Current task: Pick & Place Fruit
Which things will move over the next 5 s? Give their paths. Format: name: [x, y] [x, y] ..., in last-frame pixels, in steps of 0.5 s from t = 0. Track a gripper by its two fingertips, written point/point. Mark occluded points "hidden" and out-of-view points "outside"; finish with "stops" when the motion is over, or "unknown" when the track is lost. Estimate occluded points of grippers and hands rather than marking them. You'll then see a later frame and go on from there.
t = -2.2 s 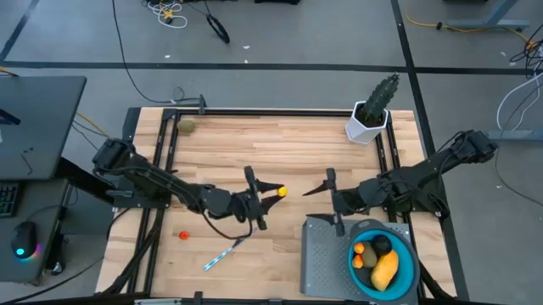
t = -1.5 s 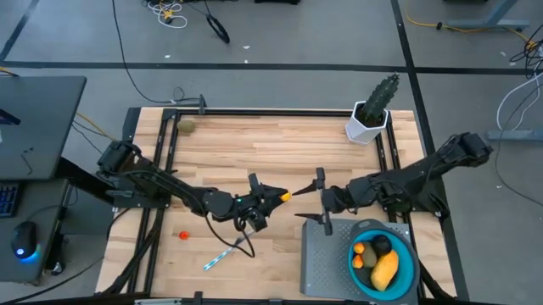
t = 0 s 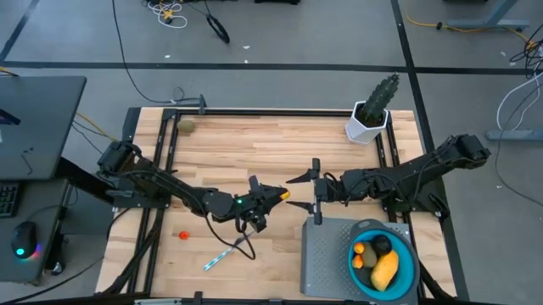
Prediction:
yellow-orange apricot: [284, 194] [285, 195] [286, 195] [285, 196] [287, 197] [286, 197] [287, 196] [297, 196] [323, 208] [359, 233] [370, 244]
robot's left gripper: [287, 191]/[287, 195] [288, 192]/[288, 197] [288, 193]/[288, 198] [288, 193]/[288, 198] [290, 193]/[290, 199] [289, 190]/[289, 197] [289, 188]/[290, 199] [288, 186]/[291, 201] [271, 171]/[281, 188] [263, 163]/[275, 178] [276, 178]/[281, 194]
robot's right gripper: [287, 201]/[286, 183] [284, 203]/[284, 185] [284, 200]/[284, 188] [284, 199]/[284, 189] [285, 200]/[285, 190] [285, 200]/[285, 190] [286, 200]/[286, 190] [294, 199]/[293, 189] [326, 215]/[321, 205] [362, 241]/[354, 232] [378, 254]/[369, 246]

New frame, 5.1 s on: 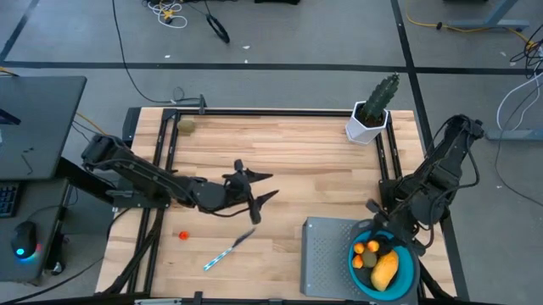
robot's left gripper: [274, 177]/[279, 191] [251, 157]/[262, 170] [253, 195]/[259, 208] [205, 222]/[214, 230] [183, 230]/[194, 240] [179, 227]/[189, 238] [176, 231]/[187, 241] [180, 236]/[190, 245] [182, 235]/[187, 240] [199, 228]/[203, 233] [251, 191]/[255, 198]
robot's right gripper: [376, 252]/[367, 243] [378, 256]/[363, 241] [354, 228]/[348, 209] [352, 223]/[348, 203] [352, 224]/[348, 204] [352, 223]/[348, 204] [352, 223]/[348, 204] [352, 223]/[348, 204] [352, 223]/[347, 204] [348, 228]/[343, 209] [334, 224]/[332, 204]

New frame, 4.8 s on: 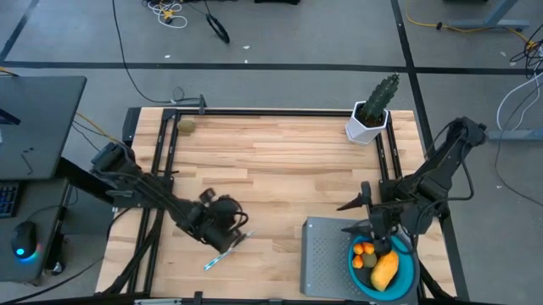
small red fruit: hidden hidden [294, 200] [293, 197] [293, 190] stops
robot's left gripper: [231, 209]/[235, 215] [274, 176]/[276, 183] [300, 189]/[300, 196] [299, 192]/[299, 198] [297, 182]/[297, 187] stops
robot's right gripper: [341, 229]/[337, 210] [325, 210]/[326, 189] [318, 204]/[316, 183] [310, 216]/[306, 195] [300, 202]/[298, 182] [293, 199]/[293, 179] [288, 198]/[288, 179] [290, 197]/[290, 178] [290, 193]/[290, 183] stops

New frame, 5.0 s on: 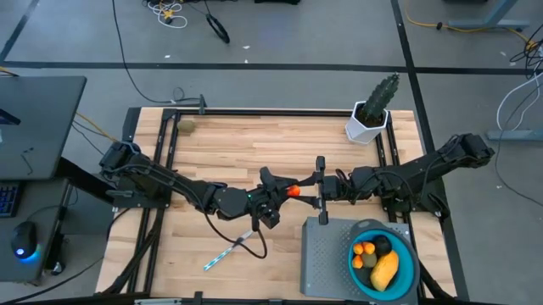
small red fruit: [293, 191] [293, 190] [293, 190] [294, 189] [298, 186] [299, 188] [300, 192] [311, 202] [340, 224] [368, 246] [369, 262]
robot's left gripper: [298, 182]/[297, 190] [297, 178]/[296, 188] [297, 178]/[296, 188] [298, 177]/[298, 188] [298, 176]/[298, 187] [298, 176]/[298, 188] [298, 177]/[298, 188] [297, 172]/[298, 184] [293, 169]/[298, 183] [290, 161]/[297, 176] [281, 150]/[290, 164]
robot's right gripper: [290, 194]/[290, 186] [290, 194]/[290, 185] [290, 195]/[290, 186] [291, 193]/[291, 184] [294, 191]/[294, 182] [295, 193]/[295, 185] [297, 199]/[297, 191] [305, 204]/[303, 195] [339, 227]/[334, 219] [371, 252]/[363, 244] [383, 268]/[368, 255]

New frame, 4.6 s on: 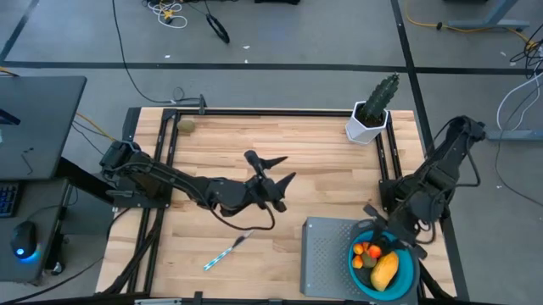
small red fruit: [374, 251] [368, 265] [364, 273] stops
robot's left gripper: [288, 158]/[295, 173] [281, 148]/[289, 162] [249, 135]/[258, 145] [225, 132]/[236, 136] [197, 128]/[210, 129] [190, 128]/[202, 128] [188, 128]/[200, 128] [182, 126]/[194, 125] [186, 124]/[197, 123] [184, 127]/[196, 127] [182, 122]/[194, 123]
robot's right gripper: [375, 257]/[367, 250] [384, 269]/[366, 254] [357, 245]/[348, 224] [344, 226]/[340, 204] [332, 220]/[328, 198] [328, 224]/[324, 202] stops

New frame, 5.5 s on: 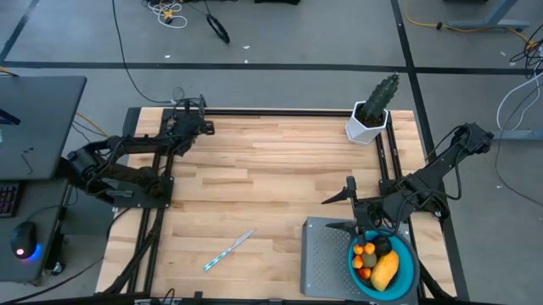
yellow-orange apricot: [369, 248] [369, 248] [369, 248] [369, 248] [366, 246] [363, 246] [362, 245] [361, 240] [361, 237] [361, 246] [361, 256]
small red fruit: [364, 273] [364, 273] [364, 273] [364, 273] [362, 269] [356, 263] [355, 262] [355, 262] [357, 261] [367, 259] [378, 258]
small orange: [358, 249] [358, 249] [358, 249] [358, 249] [355, 245] [354, 242] [353, 241] [353, 241] [353, 243] [356, 254] [358, 266]
small orange: [357, 262] [357, 262] [357, 262] [357, 262] [355, 256] [353, 253] [352, 252] [352, 252] [353, 253] [356, 263] [360, 272]
robot's left gripper: [189, 121]/[201, 120] [192, 116]/[203, 115] [185, 115]/[197, 115] [197, 122]/[209, 123] [190, 116]/[201, 122] [193, 120]/[202, 128] [186, 122]/[194, 132] stops
robot's right gripper: [326, 225]/[322, 204] [326, 225]/[322, 204] [326, 225]/[322, 204] [327, 225]/[323, 205] [329, 222]/[325, 202] [330, 220]/[326, 201] [330, 218]/[327, 199] [325, 205]/[324, 186] [323, 201]/[322, 182] [324, 201]/[323, 182] [322, 196]/[322, 176]

